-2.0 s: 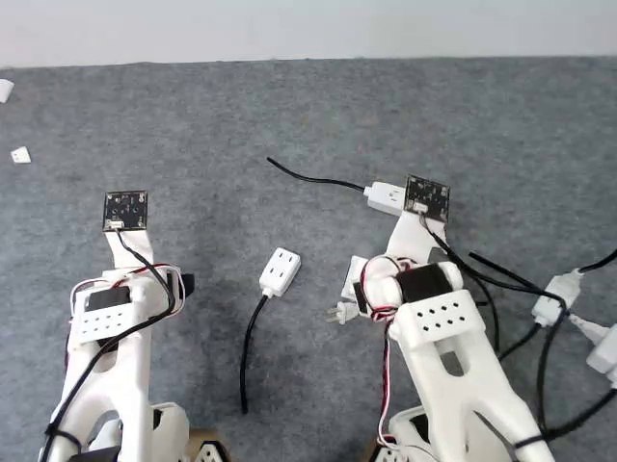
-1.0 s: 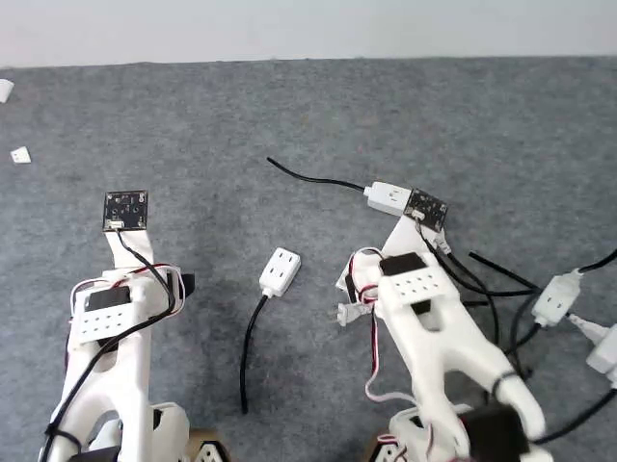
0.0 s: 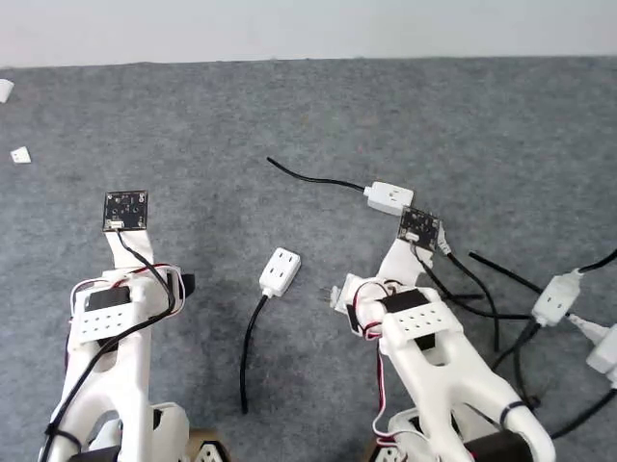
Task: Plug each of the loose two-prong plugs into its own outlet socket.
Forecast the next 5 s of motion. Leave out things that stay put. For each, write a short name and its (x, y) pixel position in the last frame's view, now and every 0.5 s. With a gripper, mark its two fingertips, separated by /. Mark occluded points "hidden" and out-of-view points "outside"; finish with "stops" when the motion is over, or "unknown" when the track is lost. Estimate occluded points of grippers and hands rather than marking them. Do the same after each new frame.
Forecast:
white two-prong plug: (341, 298) (343, 296) (342, 294) (343, 294) (330, 306) (313, 321) (302, 329) (301, 329) (301, 329) stops
right gripper: (373, 297)/(384, 307) (372, 296)/(382, 305) (374, 294)/(384, 303) (380, 293)/(389, 301) (364, 295)/(374, 300) (343, 298)/(354, 298) (322, 306)/(337, 301) (306, 313)/(329, 306) (303, 312)/(326, 310) (302, 312)/(325, 314) (301, 314)/(322, 318)

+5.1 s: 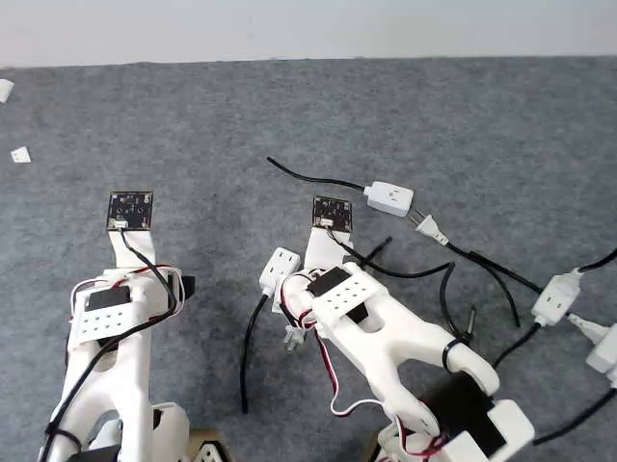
white two-prong plug: (297, 333) (303, 334) (309, 335) (315, 336) (316, 337) (318, 338) (327, 326) (326, 300) stops
right gripper: (301, 314)/(322, 319) (325, 294)/(348, 296) (349, 273)/(374, 273) (368, 258)/(395, 255) (366, 260)/(391, 261) (363, 263)/(388, 267) (356, 231)/(368, 231) (350, 203)/(361, 201) (340, 226)/(363, 226) (329, 267)/(352, 269) (323, 279)/(345, 286)

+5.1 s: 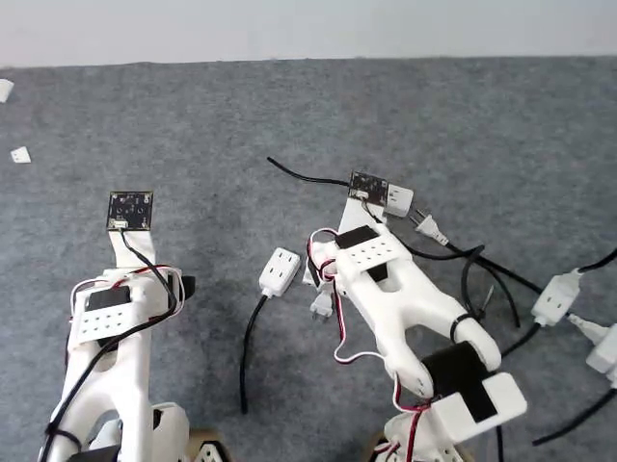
white two-prong plug: (324, 301) (325, 301) (325, 301) (327, 301) (329, 291) (335, 263) (327, 288) (318, 313) (319, 315) (322, 305) (318, 280)
left gripper: (141, 287)/(182, 286) (141, 287)/(182, 286) (141, 287)/(182, 286) (141, 287)/(182, 286) (169, 290)/(213, 296) (218, 272)/(262, 285) (222, 285)/(255, 303) (226, 297)/(248, 321) (231, 301)/(248, 326) (224, 295)/(239, 316) (197, 286)/(215, 299)
right gripper: (322, 282)/(343, 289) (323, 283)/(341, 290) (323, 285)/(338, 290) (324, 284)/(336, 288) (323, 277)/(335, 279) (330, 255)/(342, 256) (321, 282)/(333, 280) (311, 309)/(323, 304) (312, 312)/(324, 307) (316, 302)/(328, 297) (312, 276)/(324, 272)

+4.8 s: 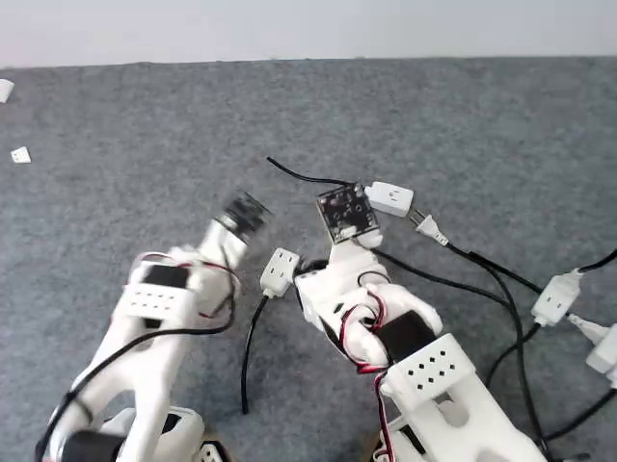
white two-prong plug: (322, 294) (312, 259) (305, 246) (296, 247) (292, 251) (297, 251) (300, 250) (323, 303) (340, 303) stops
left gripper: (202, 286)/(222, 301) (188, 285)/(206, 296) (182, 285)/(200, 294) (182, 285)/(200, 294) (182, 285)/(200, 294) (182, 285)/(200, 294) (182, 285)/(200, 294) (180, 274)/(197, 282) stops
right gripper: (316, 291)/(328, 287) (306, 254)/(317, 250) (299, 239)/(310, 236) (290, 241)/(302, 238) (286, 245)/(298, 242) (291, 245)/(302, 241) (293, 244)/(304, 240) (310, 288)/(322, 283) (328, 288)/(342, 284) (331, 289)/(348, 285) (330, 294)/(350, 288)

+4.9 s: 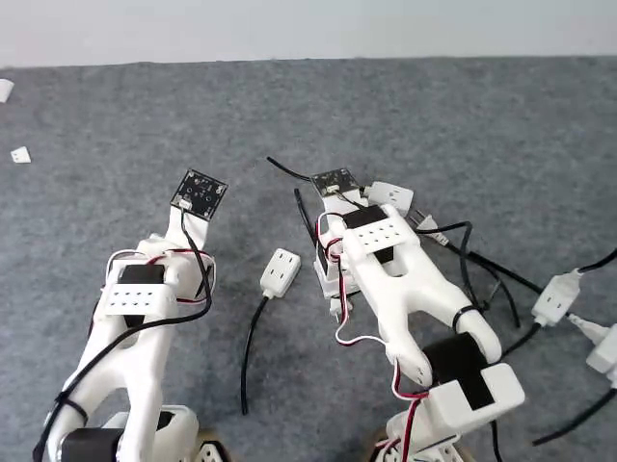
white two-prong plug: (337, 304) (340, 304) (340, 304) (340, 303) (343, 309) (322, 296) (299, 288) (290, 287) (290, 264) (291, 253) (292, 251)
left gripper: (179, 271)/(197, 279) (179, 271)/(197, 279) (179, 271)/(197, 279) (179, 271)/(197, 279) (179, 271)/(197, 279) (191, 279)/(208, 288) (204, 286)/(218, 297) (208, 291)/(220, 304) (206, 289)/(219, 302) stops
right gripper: (330, 293)/(350, 288) (330, 292)/(350, 287) (325, 292)/(346, 286) (322, 294)/(344, 287) (328, 297)/(344, 292) (311, 286)/(324, 281) (291, 281)/(303, 275) (283, 280)/(295, 275) (286, 256)/(298, 254) (288, 244)/(301, 243) (289, 242)/(302, 242)

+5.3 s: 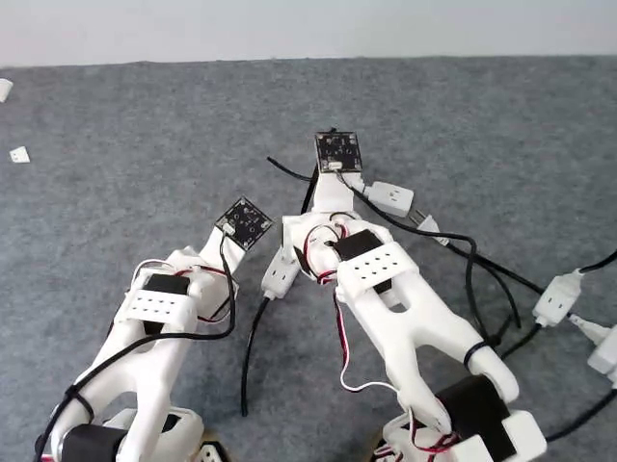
white two-prong plug: (292, 249) (293, 251) (294, 258) (295, 268) (292, 275) (288, 281) (276, 288) (269, 292) (266, 294) hidden hidden
white outlet socket: (281, 275) (281, 277) (279, 283) (279, 285) (278, 288) (276, 292) (267, 295) (265, 298) hidden hidden hidden
left gripper: (204, 287)/(218, 299) (203, 287)/(217, 299) (203, 287)/(217, 299) (203, 287)/(217, 299) (202, 287)/(215, 299) (198, 284)/(212, 296) (170, 271)/(187, 278) (123, 259)/(144, 257) (113, 257)/(134, 253) (117, 255)/(137, 252) (121, 253)/(141, 251)
right gripper: (290, 241)/(303, 241) (291, 242)/(304, 243) (292, 249)/(305, 250) (293, 260)/(305, 259) (287, 268)/(300, 265) (282, 274)/(295, 270) (273, 282)/(286, 279) (262, 292)/(281, 289) (293, 296)/(315, 296) (388, 296)/(409, 301) (483, 296)/(502, 306)

